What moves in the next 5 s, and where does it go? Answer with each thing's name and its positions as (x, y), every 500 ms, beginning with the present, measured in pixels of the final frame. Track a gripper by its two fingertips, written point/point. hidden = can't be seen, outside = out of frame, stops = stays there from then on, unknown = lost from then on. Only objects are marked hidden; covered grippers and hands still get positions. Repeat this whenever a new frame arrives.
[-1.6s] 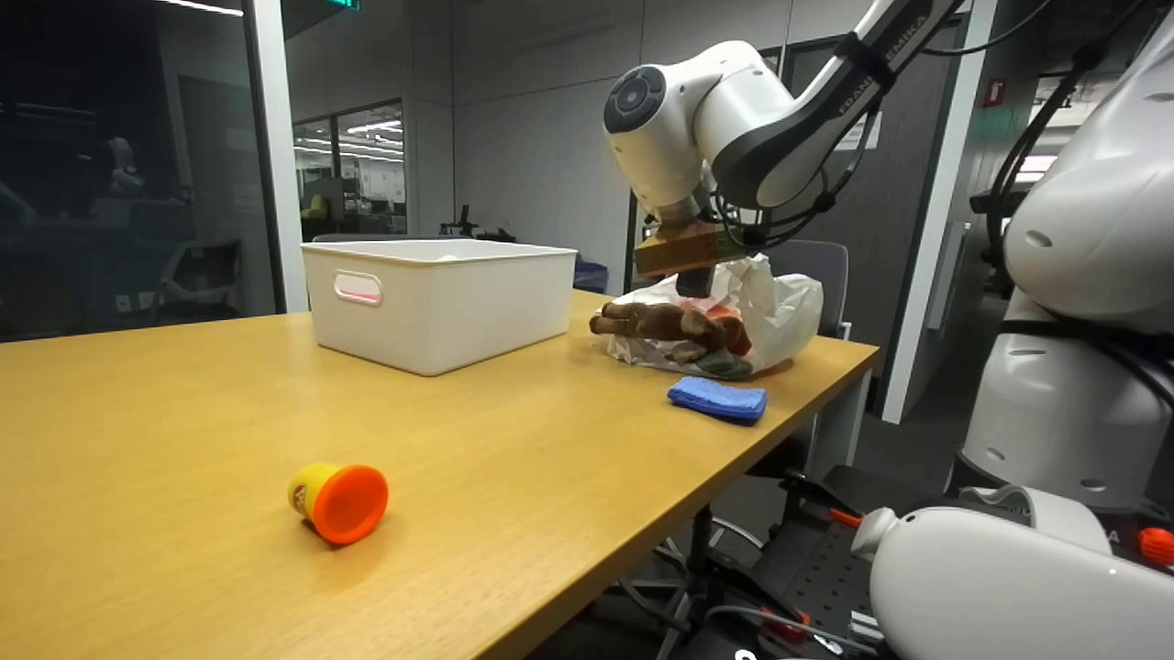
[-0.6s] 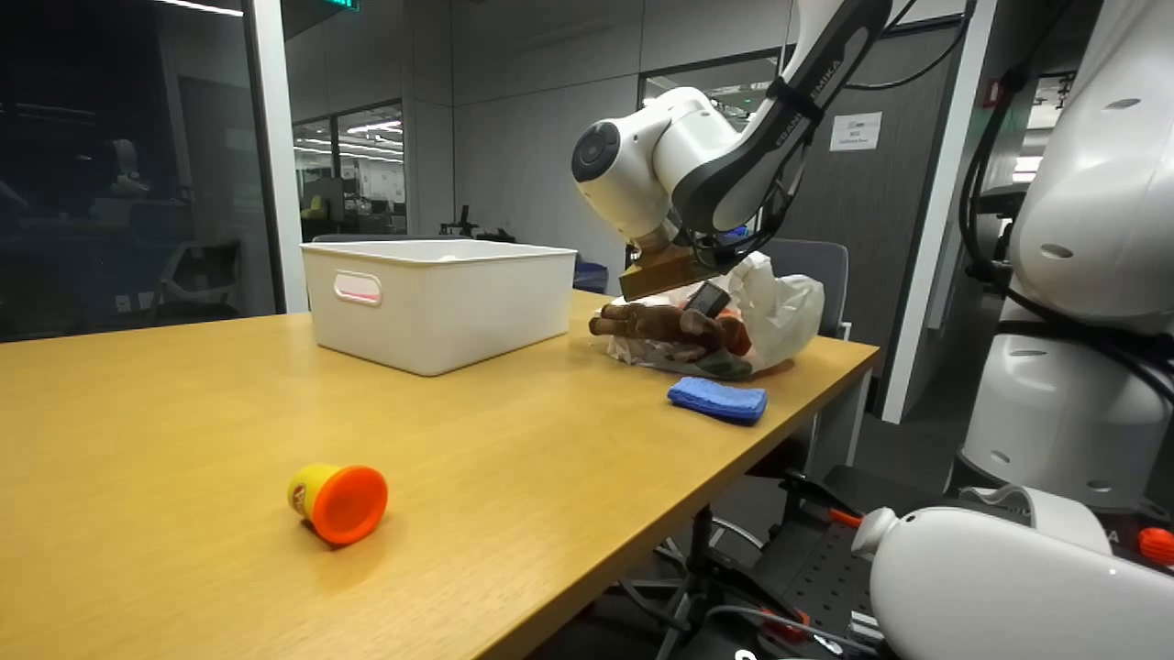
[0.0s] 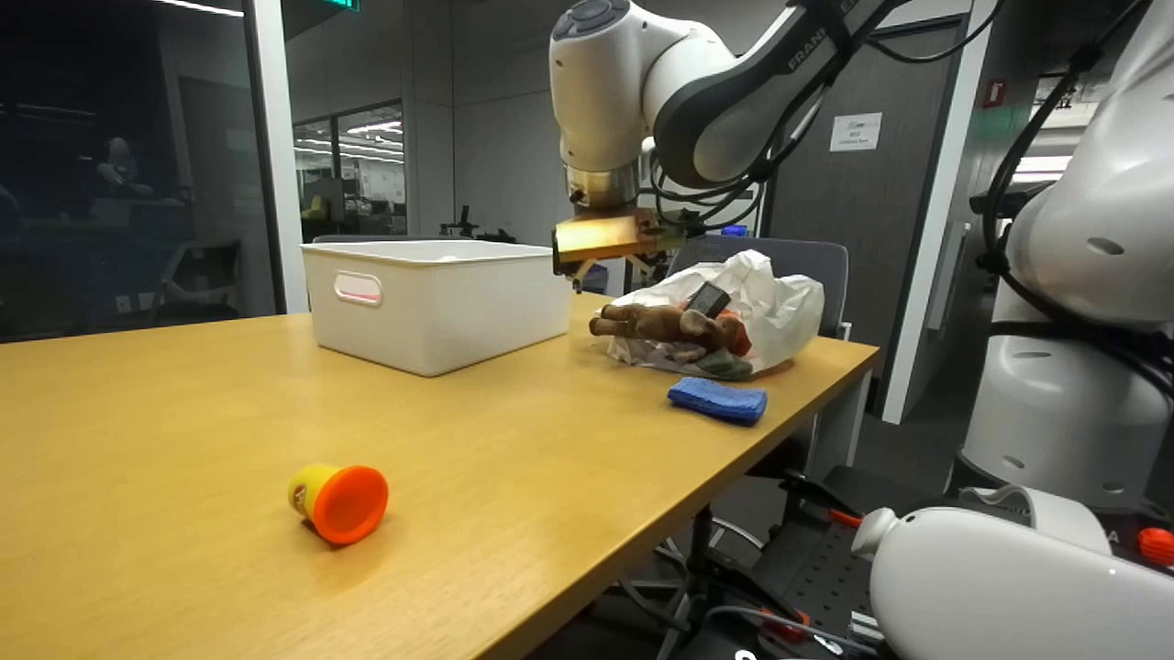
yellow play-doh tub with orange lid: (339, 500) (339, 500) (339, 500) (337, 501) (338, 499) (338, 498) (332, 501) (354, 493) (353, 492) (380, 466) (491, 394)
gripper: (639, 280)/(580, 288) (555, 307)/(479, 308) (464, 372)/(370, 373) (388, 462)/(262, 478) (437, 510)/(373, 548) (459, 470)/(406, 516) (431, 458)/(374, 500) (392, 464)/(308, 499) (385, 473)/(311, 503) (372, 476)/(331, 493) (457, 335)/(427, 342)

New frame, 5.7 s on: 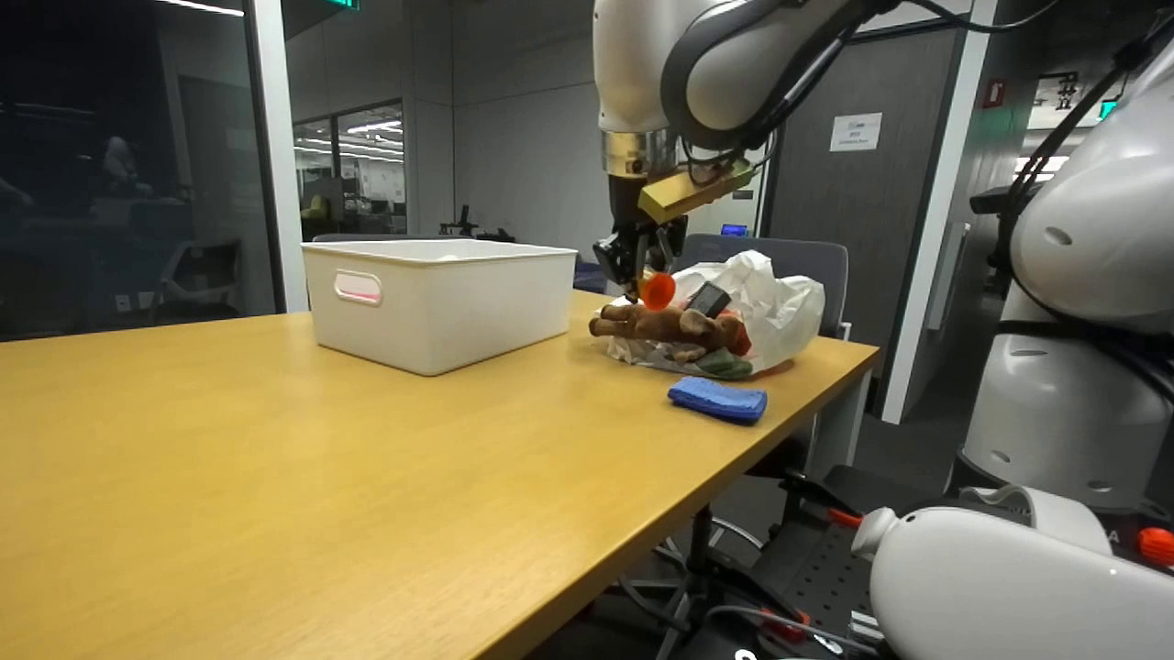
yellow play-doh tub with orange lid: (653, 288) (699, 275) (708, 297) (702, 310) (696, 323) hidden hidden hidden hidden hidden hidden
blue sponge: (717, 400) (717, 400) (717, 400) (717, 400) (717, 400) (717, 400) (717, 400) (717, 400) (717, 399) (717, 397) (711, 372)
gripper: (652, 288)/(631, 300) (702, 266)/(681, 279) (711, 287)/(691, 301) (721, 287)/(688, 311) (698, 289)/(651, 313) (679, 312)/(625, 329) (701, 351)/(646, 366) (707, 361)/(655, 378) (725, 381)/(673, 399) (717, 398)/(677, 412) (696, 390)/(683, 395)

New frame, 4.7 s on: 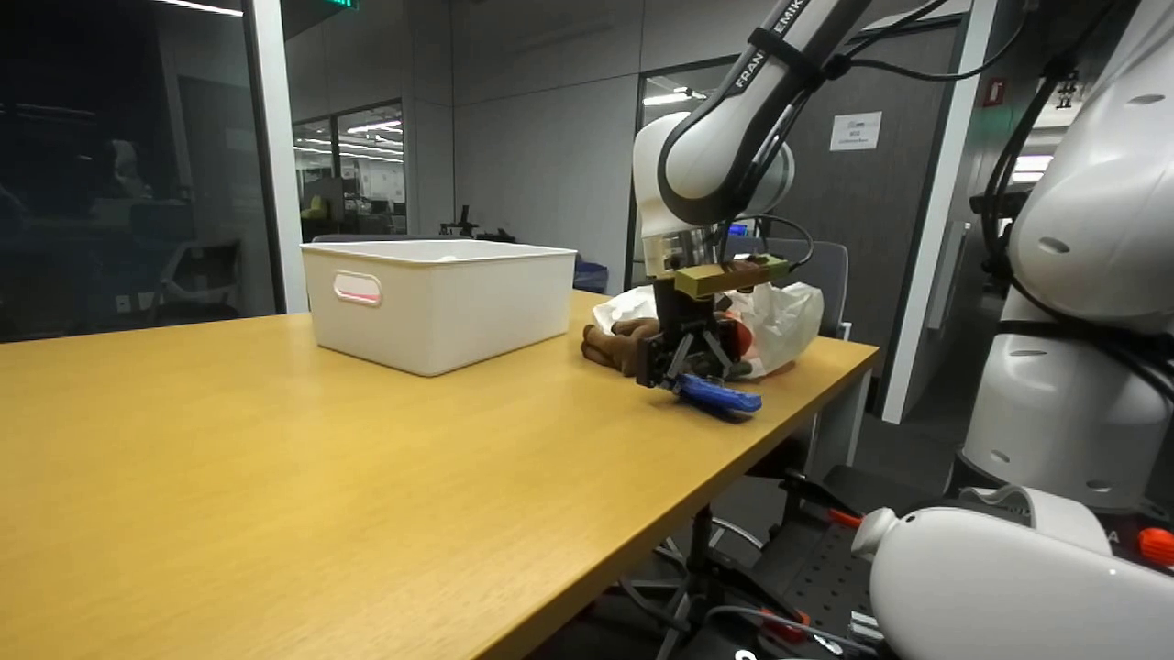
blue sponge: (717, 394) (708, 359) (715, 305) (713, 276) (701, 291) (700, 298) (704, 308) (708, 318) (710, 323) stops
gripper: (714, 398)/(680, 411) (689, 377)/(681, 381) (683, 307)/(679, 309) (697, 272)/(694, 275) (669, 287)/(666, 290) (682, 301)/(679, 304) (711, 305)/(698, 319) (690, 290)/(655, 319) (664, 299)/(622, 322) (669, 335)/(625, 354) (655, 348)/(630, 359)

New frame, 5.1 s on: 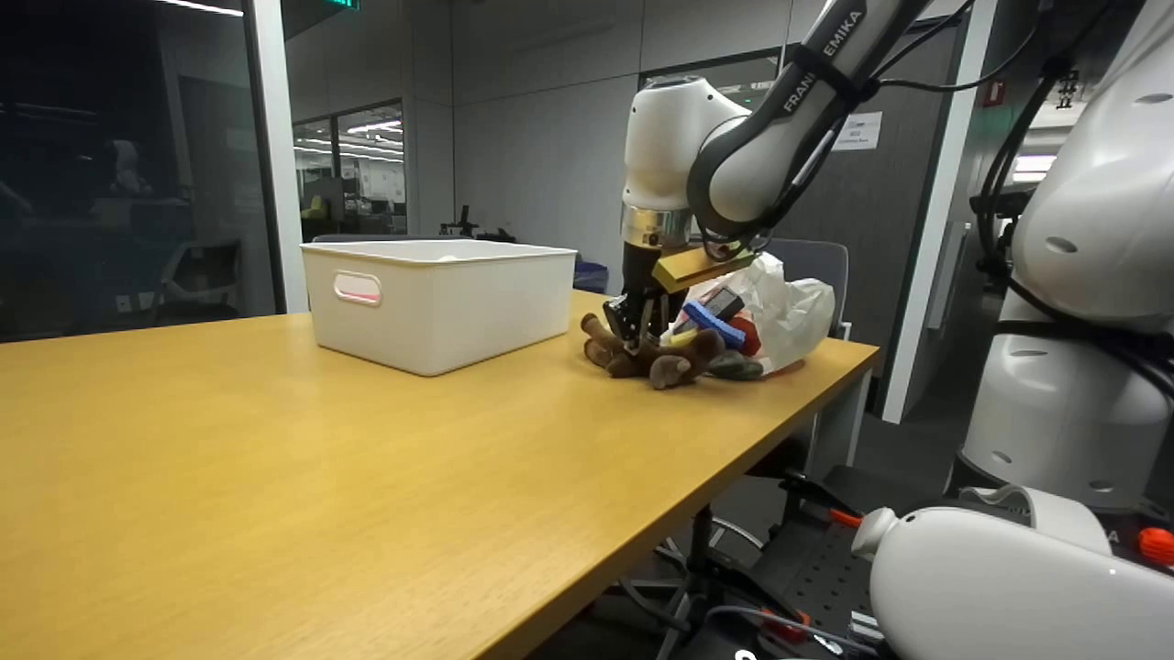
brown plush animal: (651, 352) (644, 345) (660, 306) (678, 285) (673, 273) (685, 264) (714, 289) (730, 314) (727, 315) (720, 321) (715, 325)
gripper: (650, 348)/(632, 356) (636, 339)/(633, 340) (653, 291)/(651, 292) (676, 266)/(673, 267) (670, 254)/(667, 254) (681, 242)/(678, 242) (711, 271)/(708, 271) (727, 291)/(724, 292) (727, 287)/(706, 297) (730, 269)/(682, 288) (660, 274)/(610, 282)

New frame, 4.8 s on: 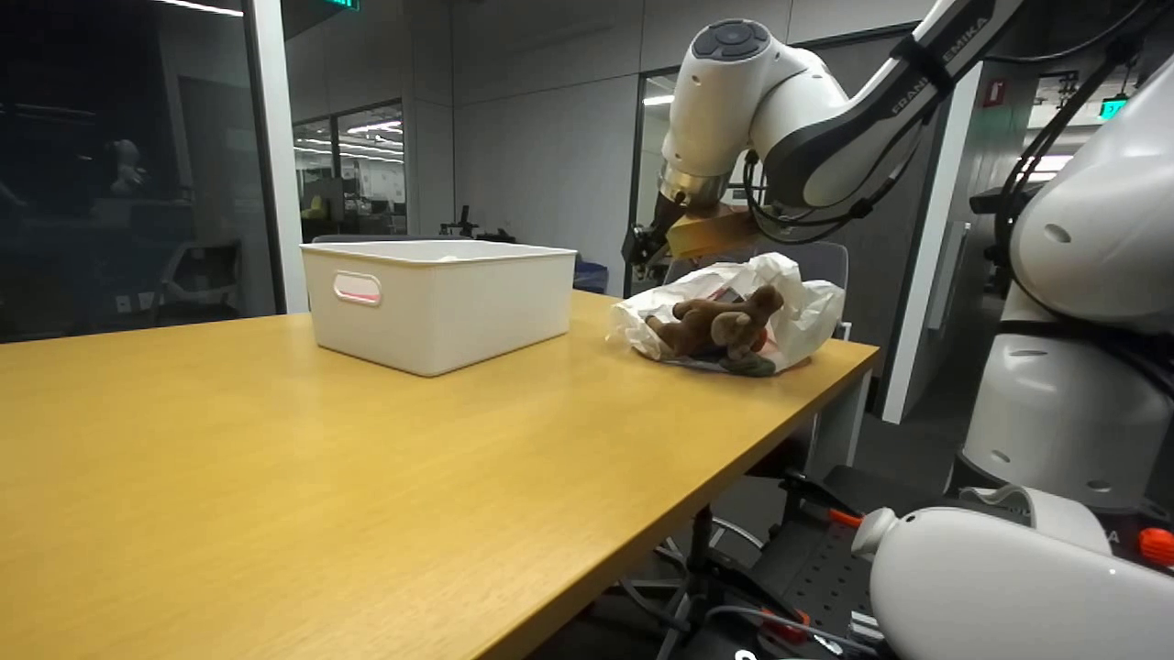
brown plush animal: (715, 325) (715, 325) (715, 325) (715, 325) (715, 325) (715, 325) (714, 325) (702, 328) (670, 333) (642, 324) (653, 313)
white plastic bag: (730, 317) (730, 317) (730, 317) (730, 317) (730, 317) (731, 317) (732, 317) (719, 322) (682, 329) (649, 328) (655, 317)
red plush vegetable with green leaves: (748, 348) (748, 348) (748, 348) (748, 348) (748, 348) (748, 348) (748, 348) (738, 350) (706, 359) (666, 366) (668, 352)
gripper: (688, 263)/(638, 275) (643, 309)/(595, 315) (647, 326)/(602, 339) (651, 314)/(608, 332) (647, 315)/(606, 335) (650, 327)/(614, 346) (639, 340)/(625, 346) (619, 350)/(618, 350) (577, 350)/(576, 350) (543, 291)/(542, 291) (591, 184)/(590, 184)

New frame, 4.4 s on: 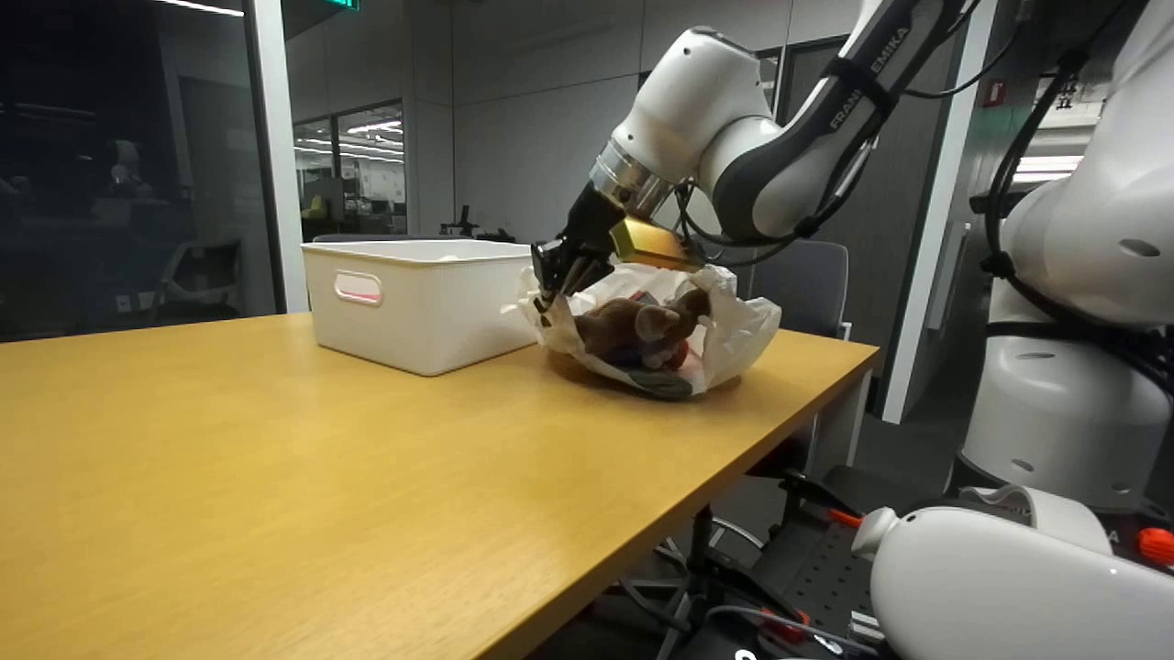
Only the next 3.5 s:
brown plush animal: (640, 326) (651, 315) (661, 304) (670, 295) (651, 319) (635, 335) (623, 342) (616, 346)
white plastic bag: (648, 330) (654, 319) (660, 308) (665, 298) (654, 313) (643, 326) (632, 338) (618, 339)
red plush vegetable with green leaves: (666, 368) (668, 355) (670, 341) (670, 331) (646, 367) (633, 390) stops
gripper: (540, 310)/(540, 310) (579, 206)/(578, 206) (630, 142)/(629, 142) (627, 184)/(626, 184) (618, 236)/(617, 236) (653, 249)/(626, 254) (689, 212)/(646, 216) (709, 198)/(670, 198)

